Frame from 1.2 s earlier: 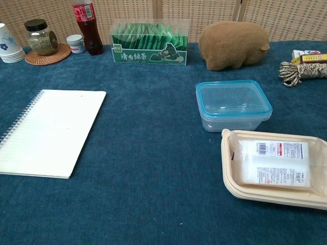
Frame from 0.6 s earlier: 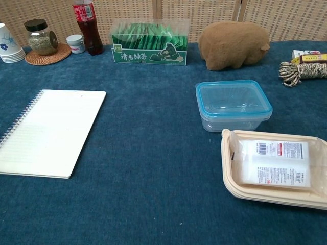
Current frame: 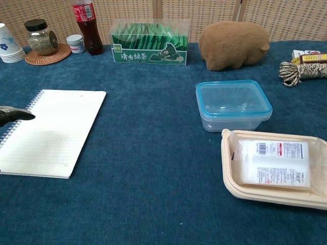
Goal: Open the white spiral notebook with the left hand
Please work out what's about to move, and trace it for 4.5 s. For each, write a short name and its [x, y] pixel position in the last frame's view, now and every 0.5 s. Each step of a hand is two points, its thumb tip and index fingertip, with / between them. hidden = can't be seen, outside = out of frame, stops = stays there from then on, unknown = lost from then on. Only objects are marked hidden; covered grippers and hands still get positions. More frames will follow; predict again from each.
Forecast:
white spiral notebook: [50, 134] [50, 134] [50, 133] [51, 131] [51, 125] [48, 117] [39, 121] [26, 131] stops
left hand: [0, 171]/[34, 117] [25, 177]/[59, 127] [42, 177]/[73, 131] [53, 172]/[81, 128] [52, 159]/[76, 115] [31, 135]/[53, 95] outside outside outside outside

